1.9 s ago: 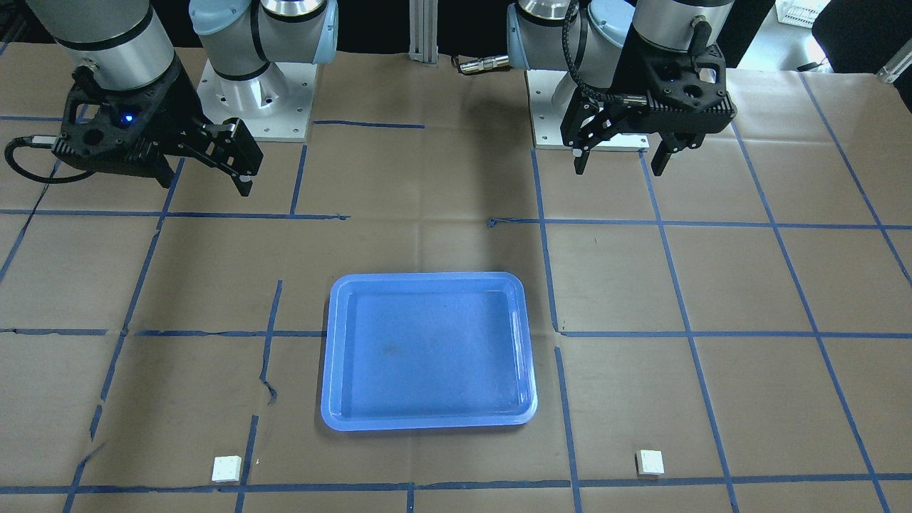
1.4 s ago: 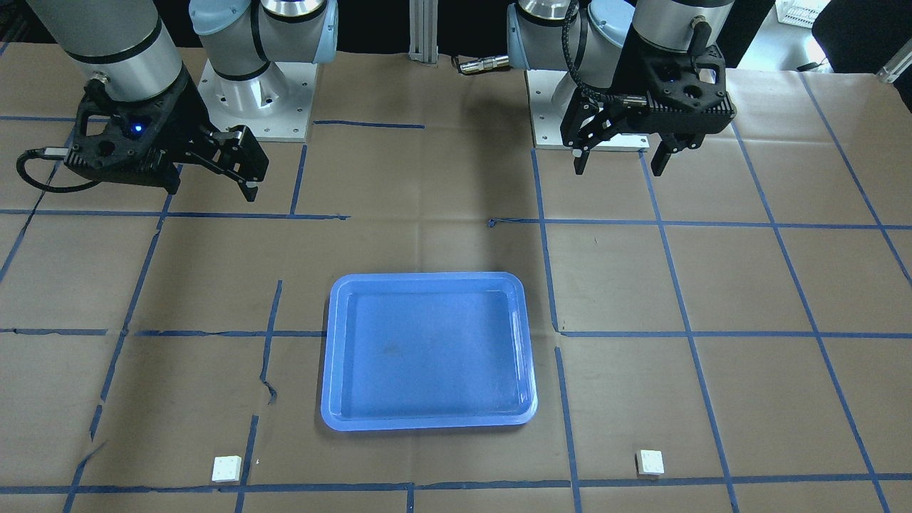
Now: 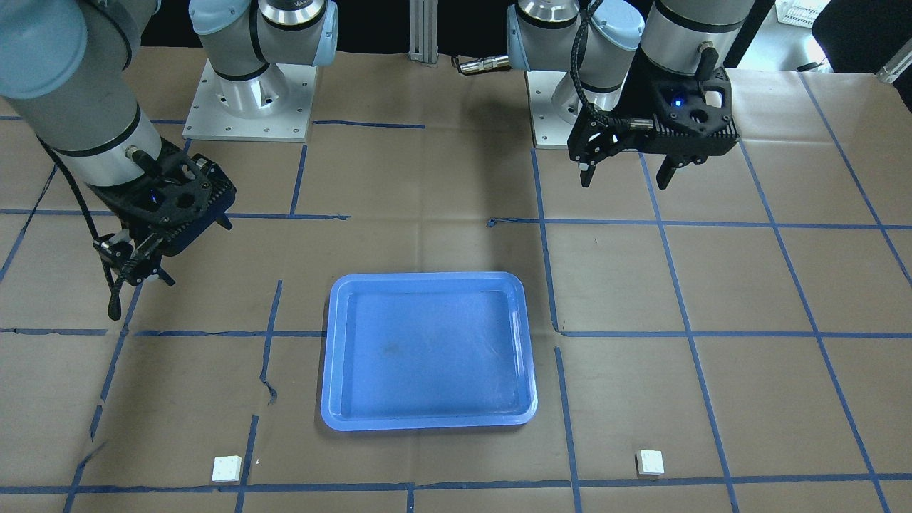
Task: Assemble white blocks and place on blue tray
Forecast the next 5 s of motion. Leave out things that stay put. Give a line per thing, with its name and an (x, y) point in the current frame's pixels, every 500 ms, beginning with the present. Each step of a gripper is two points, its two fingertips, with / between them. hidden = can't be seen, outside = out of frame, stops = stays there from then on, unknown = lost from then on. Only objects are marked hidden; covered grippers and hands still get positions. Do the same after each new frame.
white block: (227, 469) (227, 469) (227, 469) (227, 469) (227, 469) (227, 469) (227, 469) (226, 467) (222, 463) (208, 447) (220, 419)
white block: (650, 462) (650, 462) (650, 462) (650, 462) (650, 462) (650, 462) (650, 462) hidden hidden hidden (469, 351)
robot's left gripper: (655, 187)/(586, 184) (665, 260)/(600, 259) (669, 356)/(609, 357) (665, 446)/(607, 444) (680, 460)/(623, 455) (678, 477)/(628, 473) (664, 476)/(636, 474) (663, 473)/(639, 470) (599, 436)/(576, 426) (489, 382)/(478, 363) (444, 356)/(445, 337)
robot's right gripper: (227, 228)/(173, 278) (166, 293)/(133, 358) (138, 390)/(108, 467) (190, 405)/(174, 477) (222, 412)/(208, 477) (228, 426)/(215, 487) (231, 434)/(221, 493) (233, 445)/(226, 485) (229, 456)/(224, 480) (212, 451)/(203, 477) (218, 396)/(208, 420)

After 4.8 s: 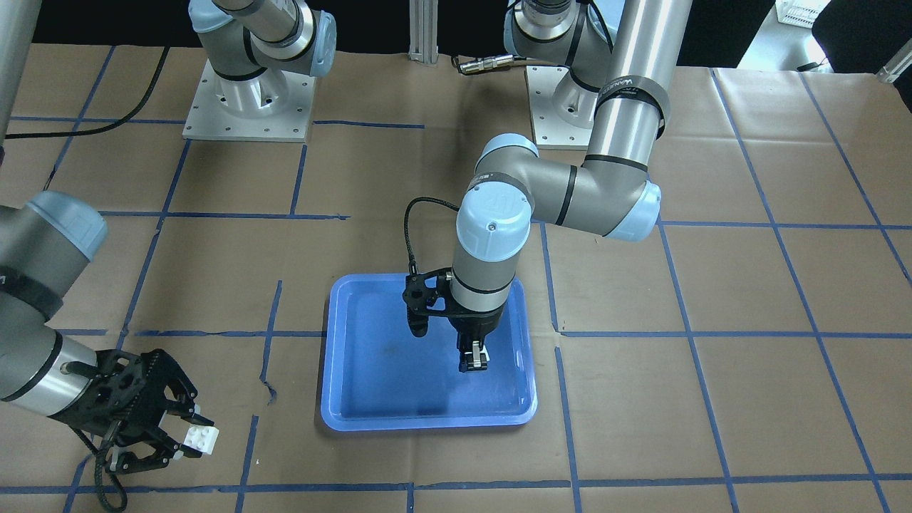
white block: (201, 439) (241, 398) (281, 357) (311, 328) (316, 328) (328, 329) (358, 332) (389, 335) (414, 337) (419, 334) (420, 332)
white block: (476, 356) (462, 346) (448, 336) (438, 329) stops
robot's left gripper: (464, 367)/(461, 348) (420, 343)/(423, 324) (417, 332)/(420, 313) (423, 335)/(426, 317) (422, 349)/(430, 304) (457, 312)/(460, 262) (559, 216)/(539, 163) (611, 197)/(559, 158) (642, 178)/(572, 169) (635, 176)/(567, 179) (635, 179)/(566, 182)
robot's right gripper: (211, 428)/(201, 453) (240, 361)/(231, 385) (303, 323)/(298, 344) (318, 320)/(313, 340) (322, 319)/(317, 339) (334, 323)/(328, 342) (377, 323)/(372, 341) (415, 328)/(412, 346) (420, 330)/(417, 348) (424, 327)/(422, 344) (425, 325)/(423, 343)

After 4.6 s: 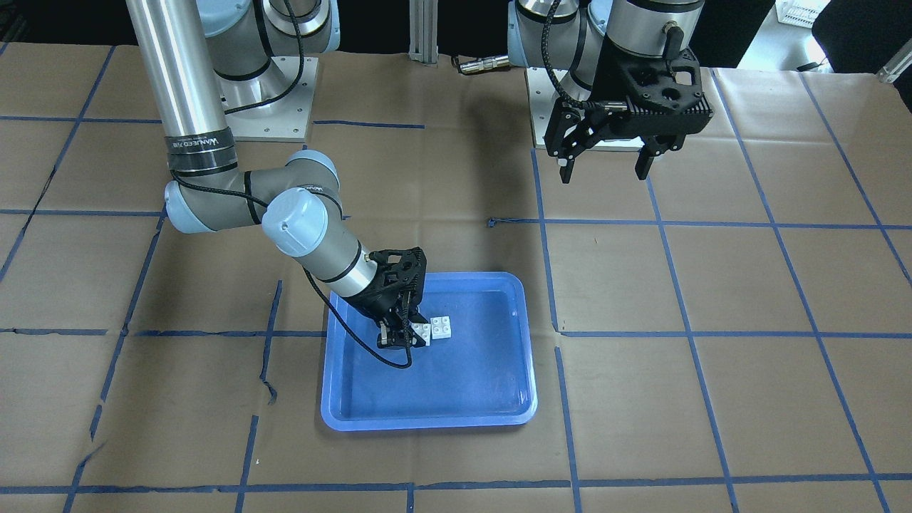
robot's right gripper: (425, 326)/(422, 344) (425, 325)/(423, 342) (426, 322)/(424, 340) (427, 322)/(425, 339) (427, 321)/(425, 339) (427, 321)/(426, 338) (430, 319)/(428, 337) (430, 315)/(427, 339) (430, 314)/(427, 339) (430, 307)/(423, 350) (415, 299)/(397, 349)

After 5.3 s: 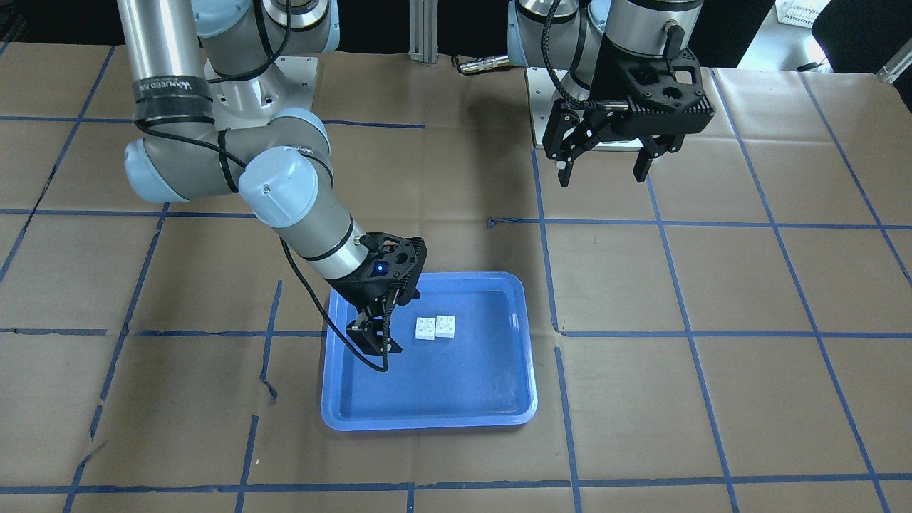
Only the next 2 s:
robot's right gripper: (394, 292)/(364, 342) (336, 265)/(282, 305) (282, 226)/(215, 248) (272, 190)/(202, 195) (270, 188)/(200, 190)

